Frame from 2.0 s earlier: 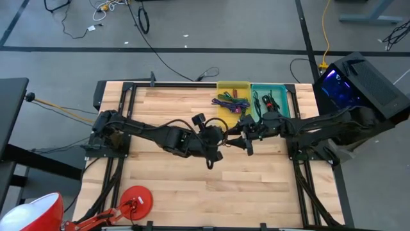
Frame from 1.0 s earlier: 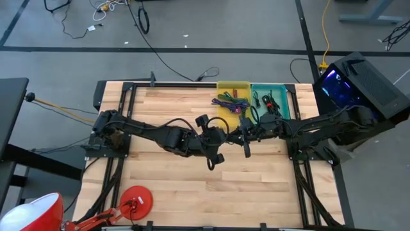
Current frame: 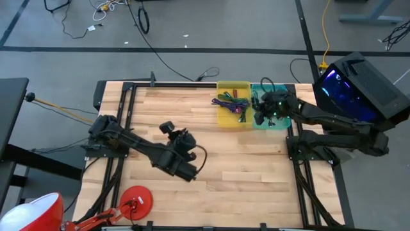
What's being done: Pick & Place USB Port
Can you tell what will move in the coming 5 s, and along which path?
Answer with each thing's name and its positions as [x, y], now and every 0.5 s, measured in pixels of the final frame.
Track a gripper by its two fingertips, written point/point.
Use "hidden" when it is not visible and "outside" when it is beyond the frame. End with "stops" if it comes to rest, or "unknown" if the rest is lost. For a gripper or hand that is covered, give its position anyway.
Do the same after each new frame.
small black USB adapter: [258, 107] [263, 104] stops
robot's left gripper: [186, 128]/[188, 130] [176, 142]/[177, 144] [180, 151]/[181, 153] [182, 152]/[183, 154] [182, 153]/[184, 155] [195, 153]/[196, 155] [210, 148]/[211, 150] [204, 142]/[205, 144] [170, 146]/[171, 148] [162, 142]/[163, 145] [161, 142]/[162, 145]
robot's right gripper: [252, 107]/[252, 107] [263, 101]/[264, 101] [269, 99]/[269, 98] [270, 98]/[270, 98] [267, 99]/[272, 97] [250, 114]/[251, 110] [238, 148]/[236, 137] [240, 178]/[237, 165] [247, 185]/[244, 171] [242, 186]/[240, 172] [244, 179]/[241, 167]

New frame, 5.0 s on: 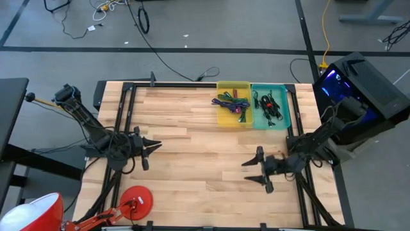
robot's left gripper: [161, 142]/[162, 145] [162, 144]/[162, 146] [160, 139]/[160, 141] [157, 142]/[157, 144] [157, 145]/[158, 147] [165, 143]/[165, 145] [169, 133]/[170, 135] [168, 132]/[168, 134] [158, 123]/[158, 125] [149, 118]/[148, 119] [149, 118]/[149, 120]
robot's right gripper: [244, 179]/[241, 167] [250, 160]/[250, 150] [250, 167]/[248, 156] [250, 168]/[248, 157] [250, 171]/[245, 159] [244, 157]/[240, 146] [240, 134]/[239, 126] [244, 124]/[245, 116] [271, 114]/[268, 105] [305, 110]/[299, 100] [313, 110]/[306, 99]

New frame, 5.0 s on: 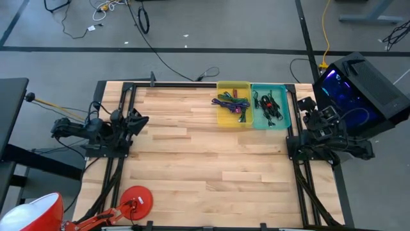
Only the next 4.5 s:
robot's left gripper: [149, 118]/[149, 120] [149, 115]/[149, 116] [148, 109]/[148, 111] [148, 109]/[148, 110] [150, 111]/[150, 113] [160, 123]/[160, 126] stops
robot's right gripper: [313, 110]/[306, 99] [287, 115]/[284, 104] [259, 128]/[260, 118] stops

